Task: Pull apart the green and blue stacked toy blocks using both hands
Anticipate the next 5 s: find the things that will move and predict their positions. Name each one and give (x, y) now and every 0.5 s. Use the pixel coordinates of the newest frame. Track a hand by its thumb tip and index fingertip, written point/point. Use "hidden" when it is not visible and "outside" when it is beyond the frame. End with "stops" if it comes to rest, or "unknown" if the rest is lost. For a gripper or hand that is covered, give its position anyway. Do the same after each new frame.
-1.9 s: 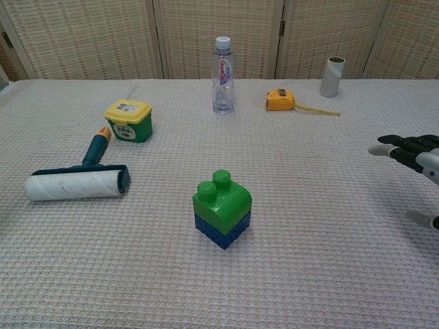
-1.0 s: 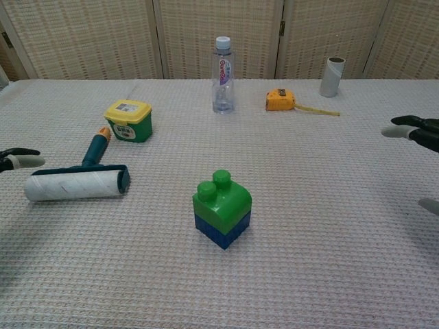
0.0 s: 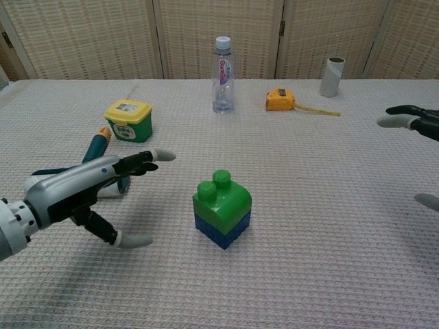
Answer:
left robot hand: (153, 240)/(176, 156) (177, 232)/(189, 154) (194, 229)/(200, 154) (209, 233)/(212, 157) (222, 233)/(222, 157) (233, 228)/(231, 153) (238, 224)/(232, 152) (229, 222)/(228, 147) (218, 219)/(222, 141) (215, 217)/(221, 140) (219, 217)/(223, 145)
right robot hand: (414, 197)/(377, 122) (417, 193)/(380, 119) (422, 186)/(387, 113) (424, 185)/(389, 111) (424, 186)/(389, 112) (424, 185)/(390, 111) (425, 186)/(389, 112) (422, 192)/(385, 119) (418, 197)/(379, 125) stops

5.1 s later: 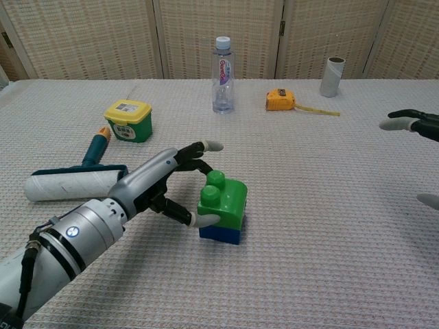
green toy block: (222, 201) (219, 187) (209, 181) (199, 152) (198, 132) (198, 127) (196, 129) (198, 131) (199, 129) (201, 118) (188, 106)
blue toy block: (222, 221) (219, 208) (213, 203) (206, 175) (206, 156) (205, 151) (204, 154) (204, 156) (206, 155) (212, 155) (226, 158)
left robot hand: (220, 218)/(224, 147) (217, 206)/(220, 161) (206, 200)/(209, 154) (198, 169)/(197, 126) (199, 147)/(194, 107) (200, 140)/(193, 102) (198, 140)/(190, 104) (199, 145)/(191, 105) (201, 144)/(193, 104) (203, 132)/(193, 92) (191, 121)/(180, 80)
right robot hand: (417, 197)/(379, 125) (416, 197)/(379, 125) (400, 204)/(364, 137) (335, 189)/(313, 132) (271, 170)/(260, 126) (229, 168)/(221, 130) (224, 169)/(217, 137) (221, 168)/(216, 135) (222, 166)/(217, 134) (228, 168)/(224, 138) (242, 170)/(236, 137)

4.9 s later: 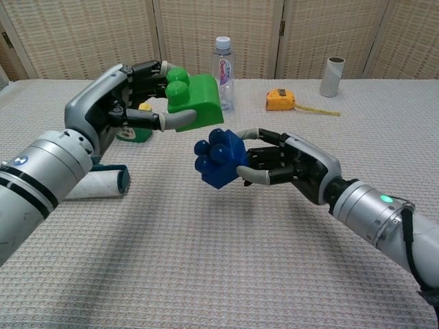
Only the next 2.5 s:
green toy block: (193, 100) (167, 130) (158, 175) (168, 186) (171, 192) (171, 192)
blue toy block: (221, 158) (246, 159) (292, 162) (291, 172) (263, 178) (273, 175)
left robot hand: (196, 114)/(184, 74) (169, 145)/(165, 106) (158, 191)/(159, 153) (168, 202)/(169, 163) (170, 195)/(176, 143) (152, 192)/(166, 123)
right robot hand: (237, 170)/(233, 138) (262, 171)/(248, 132) (307, 173)/(288, 138) (306, 181)/(288, 147) (310, 184)/(287, 131) (327, 166)/(300, 107)

